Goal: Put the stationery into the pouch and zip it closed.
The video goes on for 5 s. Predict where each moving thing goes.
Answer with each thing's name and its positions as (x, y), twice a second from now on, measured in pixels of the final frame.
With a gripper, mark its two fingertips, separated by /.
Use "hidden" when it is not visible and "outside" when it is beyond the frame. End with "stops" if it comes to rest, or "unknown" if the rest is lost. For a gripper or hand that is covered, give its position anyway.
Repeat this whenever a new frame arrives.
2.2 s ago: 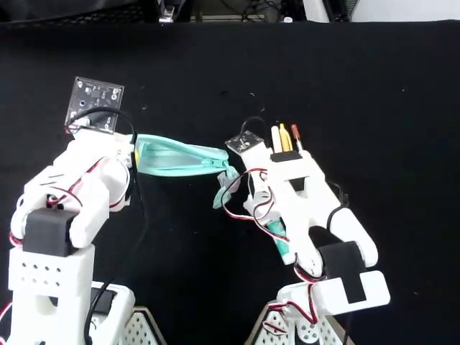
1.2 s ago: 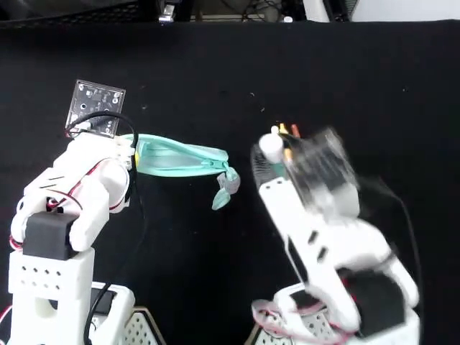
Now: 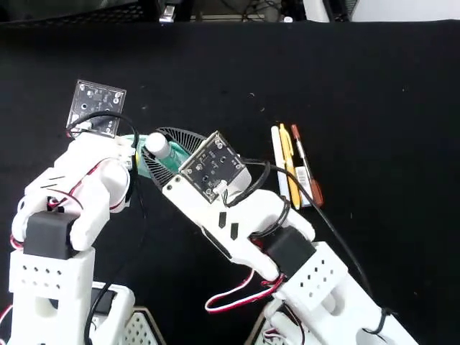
green and white glue stick: (167, 154) (157, 155) stops
white and lavender pen: (281, 169) (281, 169) (281, 169) (281, 169) (281, 169) (279, 169) (268, 172) (267, 184) (272, 236) (279, 243) (262, 217)
right gripper: (143, 147)/(157, 129) (163, 154)/(203, 113) (290, 110)/(327, 112) (279, 156)/(303, 153) (276, 166)/(295, 161) (272, 174)/(291, 168) (264, 176)/(274, 173) (261, 180)/(271, 176) (259, 224)/(270, 217) (254, 213)/(265, 206) (245, 201)/(259, 193)

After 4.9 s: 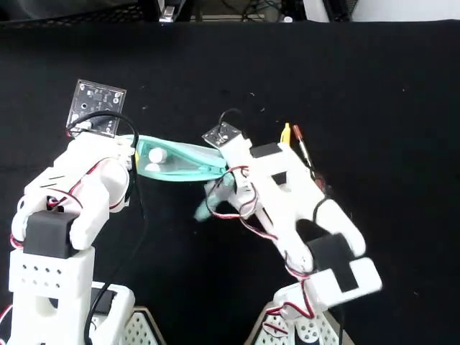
white and lavender pen: (262, 216) (262, 218) (284, 188) (244, 149) (188, 148) (180, 149) (182, 157) (183, 162) stops
yellow pen: (285, 165) (285, 165) (285, 165) (285, 165) (285, 165) (285, 165) (285, 165) (285, 165) (283, 166) (279, 168) (273, 184)
right gripper: (246, 202)/(261, 194) (244, 198)/(254, 190) (262, 168)/(278, 159) (236, 143)/(252, 127) (176, 143)/(188, 126) (166, 139)/(178, 127) (167, 154)/(182, 131) (235, 149)/(258, 130) (279, 147)/(301, 139) (275, 161)/(289, 157) (267, 178)/(276, 176)

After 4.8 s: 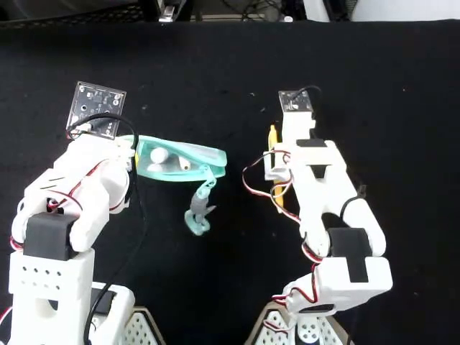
yellow pen: (277, 169) (268, 205) (268, 218) (269, 225) (271, 231) (272, 230) (271, 214) (264, 150) (200, 140) (185, 148) (183, 158)
right gripper: (272, 169)/(282, 167) (258, 193)/(267, 189) (253, 198)/(264, 193) (250, 199)/(263, 192) (248, 200)/(261, 192) (249, 201)/(258, 195) (250, 189)/(261, 182) (247, 132)/(263, 121) (181, 127)/(197, 111) (164, 137)/(177, 122) (161, 151)/(171, 139)

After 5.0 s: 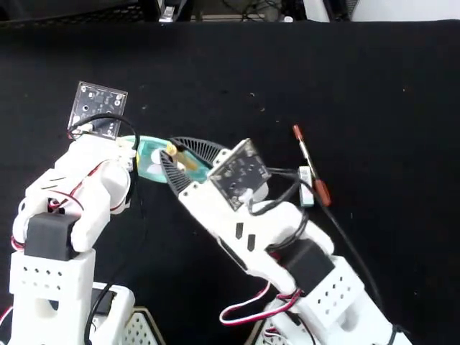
yellow pen: (183, 158) (190, 167) (190, 162) stops
eraser with barcode sleeve: (305, 186) (305, 186) hidden hidden (308, 186) (313, 187) (317, 187) (303, 195) (279, 207) (269, 212) (269, 211)
marker with red-brown caps: (310, 165) (310, 165) (310, 165) (312, 165) (318, 163) (320, 162) (322, 162) hidden (322, 162) stops
right gripper: (161, 151)/(171, 139) (167, 162)/(186, 140) (228, 147)/(252, 127) (292, 169)/(319, 166) (300, 182)/(323, 180) (304, 184)/(324, 181) (309, 185)/(324, 183) (294, 191)/(310, 187) (268, 203)/(284, 197) (256, 207)/(274, 199) (254, 206)/(274, 196)

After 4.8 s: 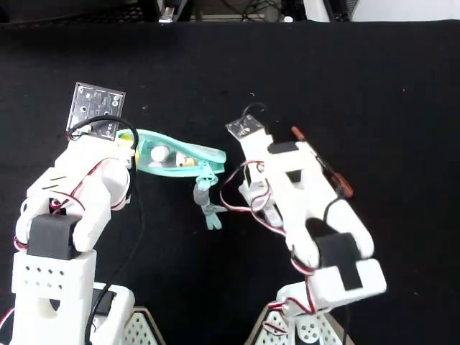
eraser with barcode sleeve: (269, 211) (268, 211) (268, 211) (268, 210) (264, 173) (249, 151) (189, 151) (167, 156) (172, 153) (169, 165) (162, 158)
right gripper: (254, 206)/(275, 196) (254, 204)/(273, 195) (254, 203)/(270, 195) (255, 201)/(270, 194) (252, 167)/(268, 158) (232, 146)/(252, 131) (169, 148)/(187, 129) (145, 154)/(162, 135) (152, 151)/(167, 133) (162, 165)/(188, 131) (244, 115)/(283, 97)

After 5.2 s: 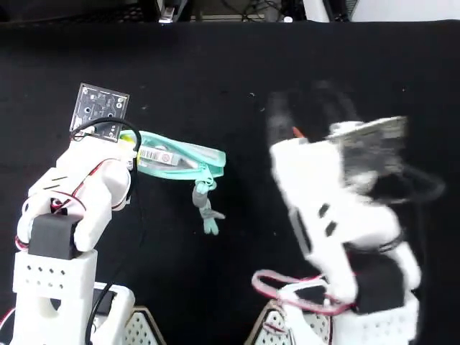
marker with red-brown caps: (322, 162) (322, 162) (316, 170) (307, 183) (297, 196) (288, 205) (278, 214) (272, 220) hidden (242, 152) (178, 147)
right gripper: (277, 95)/(321, 83) (301, 145)/(327, 133) (305, 171)/(321, 160) (295, 180)/(306, 172) (284, 189)/(292, 182) (273, 194)/(281, 188) (261, 199)/(270, 193) (252, 198)/(261, 191) (244, 177)/(255, 168) (234, 143)/(249, 131) (167, 129)/(178, 116)

